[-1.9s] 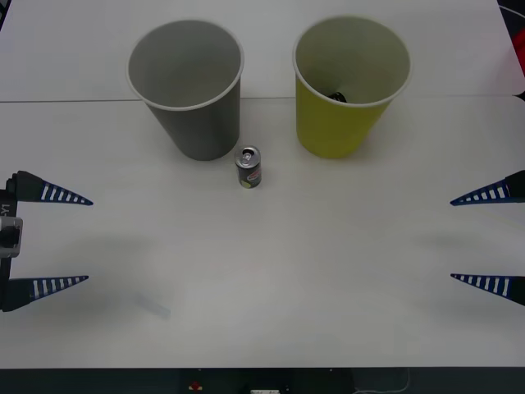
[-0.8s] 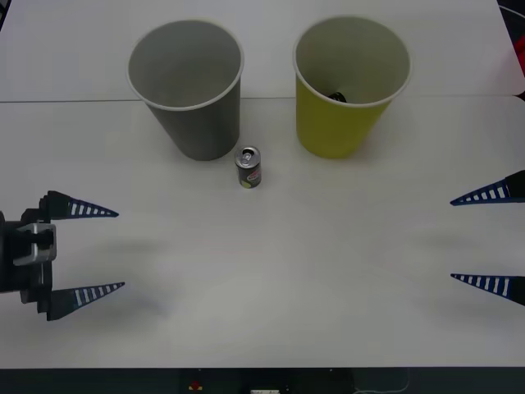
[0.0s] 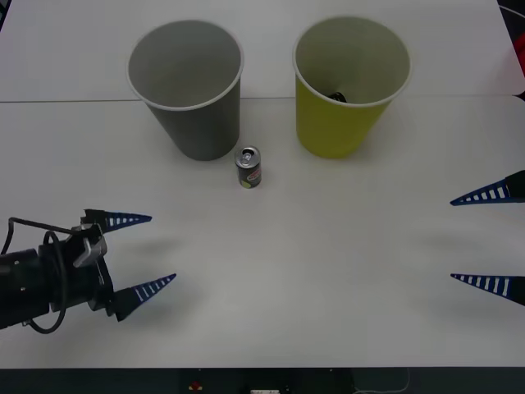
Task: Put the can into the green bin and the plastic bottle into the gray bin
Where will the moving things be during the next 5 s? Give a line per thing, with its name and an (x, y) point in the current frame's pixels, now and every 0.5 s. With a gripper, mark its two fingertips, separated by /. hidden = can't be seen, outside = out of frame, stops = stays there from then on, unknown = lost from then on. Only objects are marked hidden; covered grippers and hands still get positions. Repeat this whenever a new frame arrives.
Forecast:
robot's left gripper: (177, 272)/(155, 220) (201, 254)/(170, 214) (226, 233)/(191, 204) (245, 220)/(207, 200) (256, 205)/(213, 192) (259, 194)/(215, 182) (265, 184)/(220, 171) (275, 175)/(230, 163) (280, 168)/(235, 157) (273, 165)/(245, 158) (264, 164)/(261, 163)

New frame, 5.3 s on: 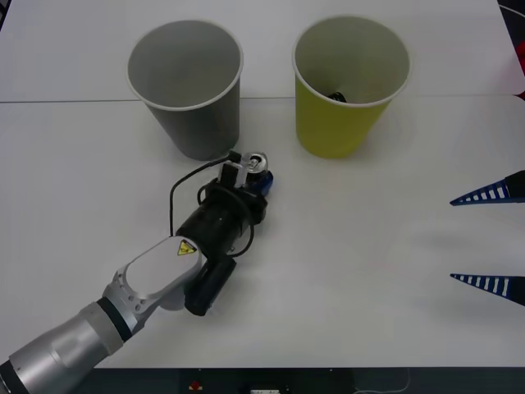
dark soda can: (256, 174) (250, 202) (241, 218) (227, 206) (234, 176) (258, 134) (292, 84) (325, 43) (349, 33) (354, 32) hidden
robot's left gripper: (267, 169)/(263, 168) (265, 197)/(262, 196) (257, 215)/(254, 213) (244, 206)/(242, 203) (248, 180)/(246, 177) (276, 138)/(273, 135) (308, 86)/(305, 83) (341, 43)/(337, 41) (368, 34)/(364, 32) (377, 41)/(355, 26) (374, 59)/(331, 27)

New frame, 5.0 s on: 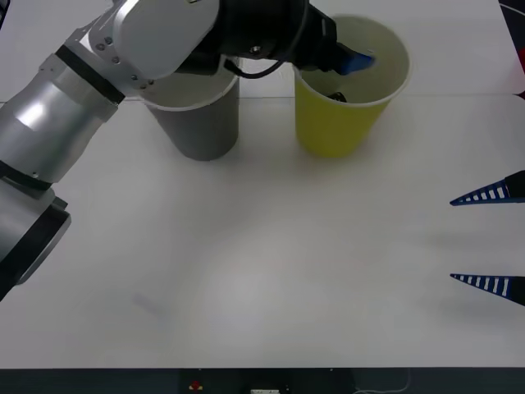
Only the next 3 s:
robot's left gripper: (374, 59)/(331, 27) (302, 96)/(269, 54) (241, 151)/(216, 99) (193, 201)/(181, 142) (164, 235)/(162, 173) (147, 247)/(148, 185) (137, 259)/(138, 197)

